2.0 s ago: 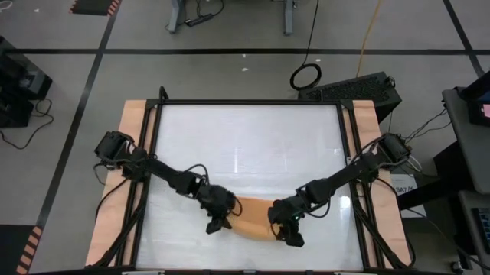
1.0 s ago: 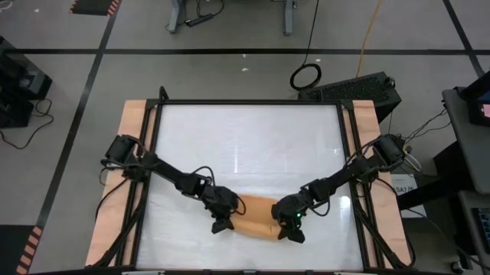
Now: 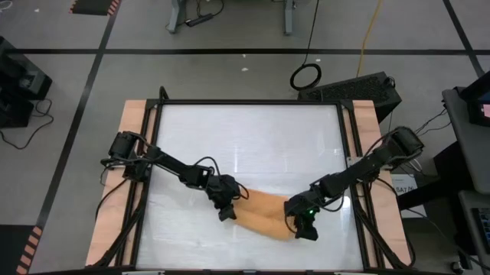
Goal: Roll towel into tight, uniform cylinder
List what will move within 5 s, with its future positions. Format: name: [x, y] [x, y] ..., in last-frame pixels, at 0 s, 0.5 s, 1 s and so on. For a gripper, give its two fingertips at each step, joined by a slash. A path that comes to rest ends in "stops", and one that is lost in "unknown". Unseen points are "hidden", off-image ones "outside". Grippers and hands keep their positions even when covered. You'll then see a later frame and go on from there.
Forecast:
robot's left gripper: [234, 217]/[235, 218] [235, 215]/[236, 217] [236, 214]/[237, 216] [237, 211]/[237, 216] [241, 204]/[239, 213] [233, 202]/[230, 214] [229, 204]/[230, 220] [239, 199]/[239, 215] [243, 199]/[243, 209] [238, 209]/[237, 220] [243, 210]/[238, 226]
robot's right gripper: [296, 239]/[294, 230] [286, 230]/[284, 218] [275, 234]/[275, 226] [275, 227]/[275, 227] stops

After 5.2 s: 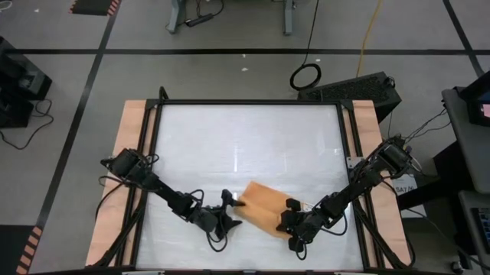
robot's left gripper: [245, 206]/[241, 222] [248, 202]/[243, 219] [247, 203]/[244, 210] [235, 211]/[235, 214] [236, 221]/[237, 223] [238, 221]/[239, 223] [239, 219]/[240, 222] [240, 212]/[242, 221] [235, 201]/[235, 217] [239, 209]/[239, 229] [241, 202]/[242, 222]
robot's right gripper: [279, 229]/[279, 229] [279, 229]/[279, 229] [278, 227]/[278, 227] [284, 221]/[284, 214] [277, 239]/[276, 218] [277, 230]/[278, 208] [279, 227]/[277, 207] [279, 222]/[278, 207] [278, 215]/[277, 209] stops

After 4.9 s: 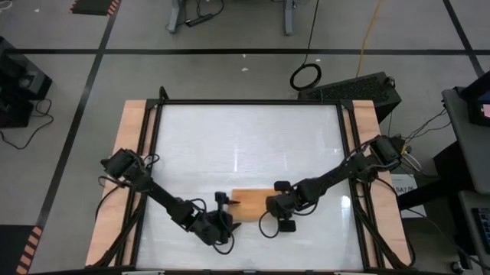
robot's left gripper: [240, 203]/[241, 223] [243, 208]/[243, 216] [241, 214]/[241, 217] [240, 215]/[240, 217] [240, 213]/[240, 215] [241, 212]/[241, 213] [241, 211]/[241, 213] [242, 208]/[243, 210] [233, 200]/[235, 212] [240, 207]/[238, 224] [239, 206]/[239, 224]
robot's right gripper: [276, 213]/[276, 210] [277, 217]/[277, 213] [279, 222]/[278, 218] [284, 226]/[283, 219] [286, 213]/[284, 200] [283, 221]/[280, 207] [277, 221]/[276, 204] [277, 220]/[275, 202] [276, 219]/[275, 202] stops

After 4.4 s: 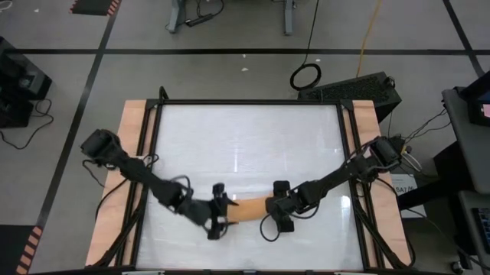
robot's left gripper: [239, 203]/[238, 220] [239, 207]/[239, 224] [238, 197]/[240, 217] [238, 196]/[237, 216] [233, 194]/[233, 212] [232, 195]/[232, 211] [232, 195]/[232, 211] [232, 195]/[232, 211] [225, 194]/[225, 210] [236, 192]/[235, 210] [253, 199]/[252, 216]
robot's right gripper: [274, 218]/[273, 201] [274, 216]/[273, 200] [274, 217]/[273, 201] [274, 215]/[272, 200] [274, 213]/[272, 198] [278, 207]/[277, 192] [281, 207]/[280, 191] [281, 213]/[280, 199] [279, 212]/[280, 200] [279, 212]/[280, 199] [272, 210]/[272, 197]

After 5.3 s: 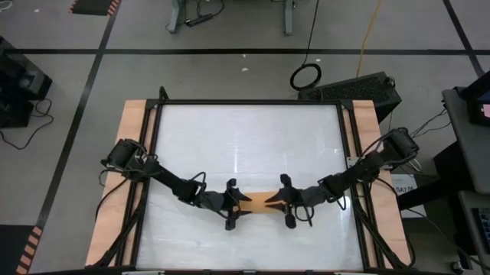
robot's left gripper: [252, 201]/[252, 213] [245, 201]/[245, 207] [245, 202]/[245, 208] [246, 199]/[246, 205] [238, 191]/[238, 198] [234, 193]/[234, 200] [212, 177]/[212, 183] [212, 175]/[212, 181] [208, 180]/[208, 180] [204, 181]/[204, 181] [205, 175]/[205, 175]
robot's right gripper: [265, 207]/[264, 203] [262, 204]/[262, 203] [260, 203]/[260, 203] [262, 199]/[262, 199] [249, 201]/[249, 201] [248, 200]/[248, 200] [278, 185]/[278, 185] [297, 181]/[297, 181] [299, 181]/[299, 181] [299, 180]/[299, 180] [297, 172]/[297, 172]

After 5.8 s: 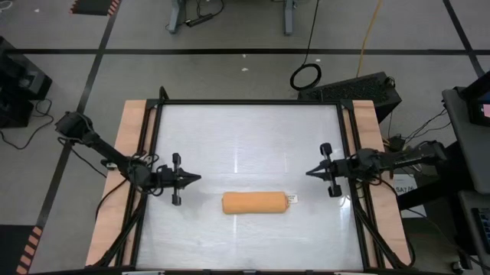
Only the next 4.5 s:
robot's left gripper: [201, 178]/[201, 178] [205, 179]/[205, 180] [203, 179]/[202, 179] [197, 179]/[197, 179] [192, 177]/[192, 178] [190, 174]/[190, 174] [190, 174]/[190, 174] [192, 167]/[192, 167] stops
robot's right gripper: [305, 174]/[305, 174] [309, 173]/[309, 173] [308, 174]/[308, 174] [307, 171]/[307, 171] [308, 171]/[308, 171] [310, 168]/[310, 168] [308, 168]/[308, 168] [307, 164]/[307, 164] stops

